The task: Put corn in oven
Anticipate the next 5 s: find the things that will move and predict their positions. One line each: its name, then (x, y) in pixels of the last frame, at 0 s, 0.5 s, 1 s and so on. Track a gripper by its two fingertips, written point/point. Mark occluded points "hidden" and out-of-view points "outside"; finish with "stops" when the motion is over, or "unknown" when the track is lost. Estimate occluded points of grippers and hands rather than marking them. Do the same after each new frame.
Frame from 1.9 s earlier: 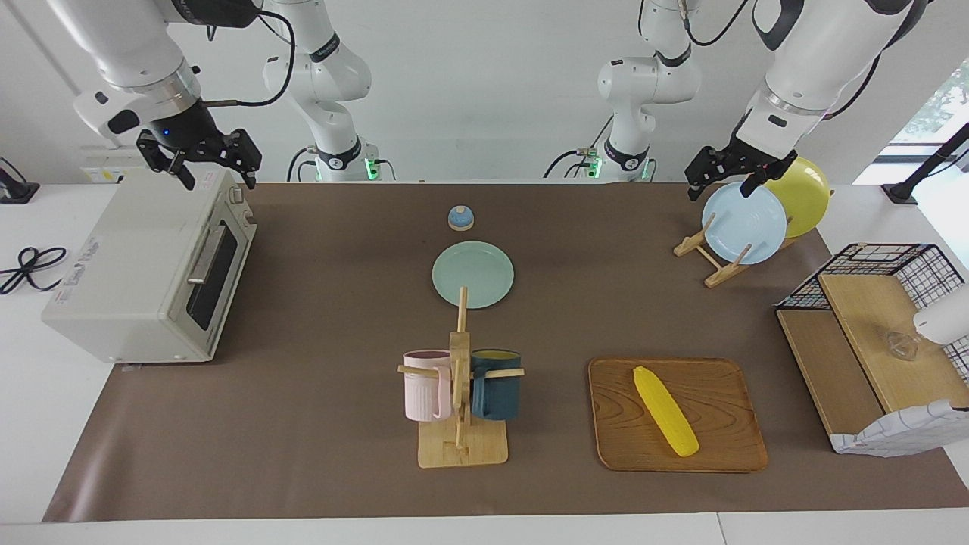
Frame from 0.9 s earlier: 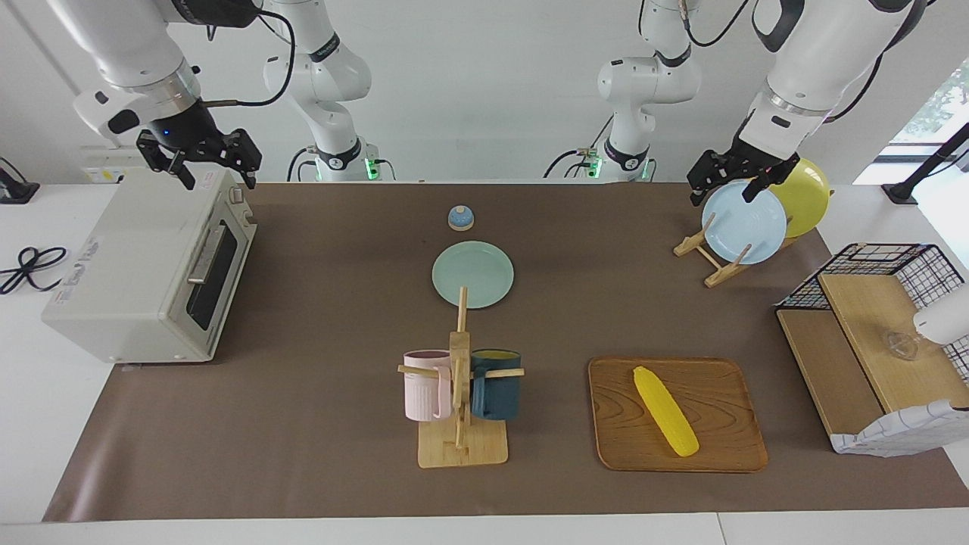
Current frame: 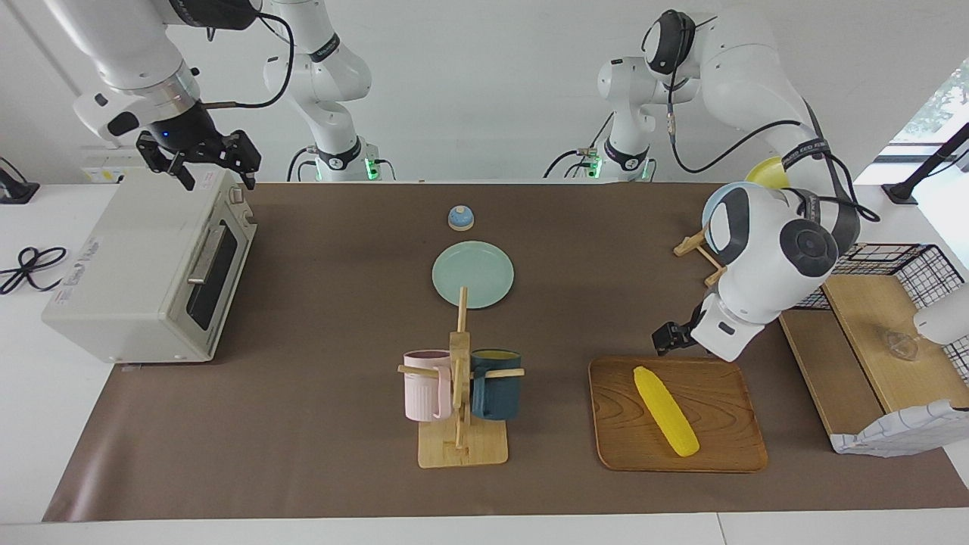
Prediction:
yellow corn cob: (665, 410) (665, 410) (665, 410) (665, 410) (666, 410) (664, 402) (618, 321) (522, 266) (488, 266) (478, 272) (477, 272)
oven door with glass window: (215, 276) (215, 276) (215, 276) (215, 276) (215, 276) (215, 276) (215, 276) (216, 276) (222, 277) (232, 281) (245, 288)
robot's left gripper: (666, 366)/(711, 361) (670, 391)/(713, 380) (654, 410)/(692, 394) (654, 416)/(690, 398) (656, 422)/(684, 407) (659, 418)/(678, 406) (612, 334)/(633, 323) (500, 267)/(521, 261) (469, 271)/(491, 269) (465, 278)/(486, 276) (457, 276)/(494, 273)
robot's right gripper: (192, 186)/(248, 186) (214, 204)/(236, 203) (212, 222)/(213, 222) (207, 237)/(208, 237) (207, 243)/(208, 243) (206, 243)/(206, 243) (202, 242)/(203, 242) (207, 243)/(207, 243) (216, 245)/(217, 245) (241, 251)/(242, 251) (291, 283)/(292, 283)

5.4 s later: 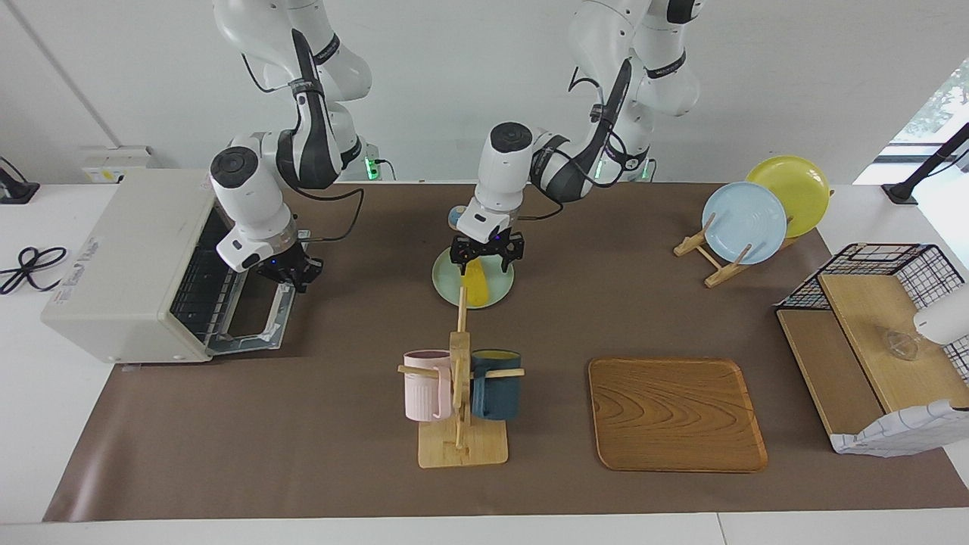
yellow corn cob: (475, 272) (475, 272) (475, 272) (475, 272) (475, 272) (475, 272) (475, 272) (475, 272) (464, 273) (432, 274) (318, 272)
green plate: (472, 274) (472, 274) (472, 274) (472, 274) (472, 274) (472, 274) (472, 274) (472, 274) (464, 274) (432, 276) (323, 277)
robot's left gripper: (475, 271)/(513, 266) (585, 270)/(626, 261) (667, 237)/(711, 229) (676, 201)/(722, 195) (678, 186)/(725, 183) (676, 193)/(724, 190) (679, 193)/(727, 190) stops
robot's right gripper: (301, 291)/(302, 291) (308, 300)/(308, 300) (328, 301)/(328, 301) (376, 288)/(388, 288) (453, 262)/(475, 262) (517, 269)/(532, 269) (514, 273)/(526, 273) (505, 277)/(516, 277) (500, 273)/(502, 274) (443, 278)/(444, 278) (351, 275)/(353, 275)

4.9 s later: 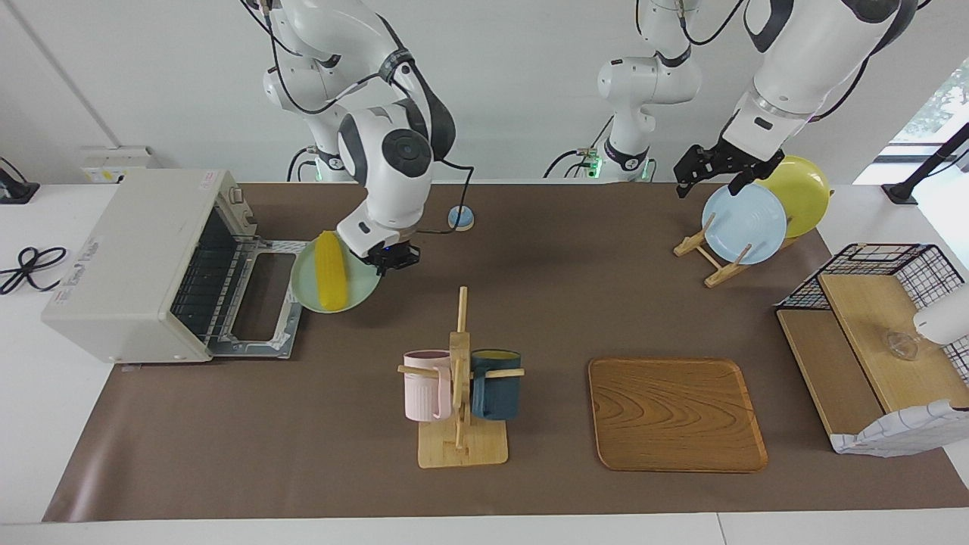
yellow corn cob: (330, 271) (288, 274) (213, 277) stops
green plate: (335, 276) (293, 279) (218, 280) (214, 280) stops
robot's right gripper: (378, 273)/(379, 273) (301, 279)/(303, 279) (261, 275)/(262, 275) (258, 278)/(259, 278) (253, 277)/(255, 277) (250, 276)/(251, 276) (244, 276)/(252, 276) (247, 272)/(254, 272) (289, 282)/(289, 282) (318, 299)/(319, 299) (317, 301)/(318, 301)

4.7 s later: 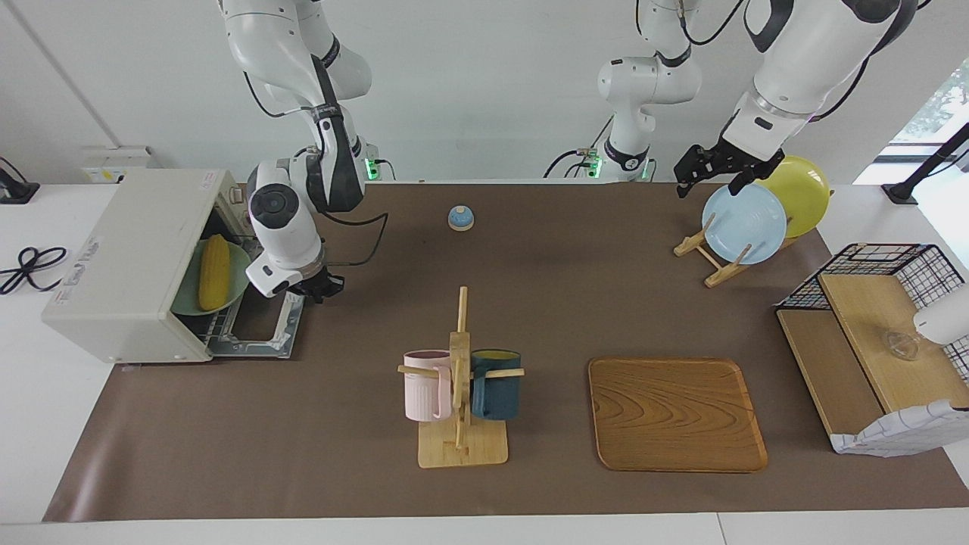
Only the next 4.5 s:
oven door with glass window: (263, 298) (263, 298) (262, 298) (252, 291) (227, 280) (216, 276) stops
robot's right gripper: (318, 301)/(318, 301) (312, 301)/(312, 301) (307, 300)/(307, 300) (279, 275)/(279, 275) (208, 250)/(209, 250) (200, 216)/(201, 216) (204, 204)/(225, 201) (191, 195)/(249, 192) (193, 200)/(251, 196) (198, 199)/(257, 195)

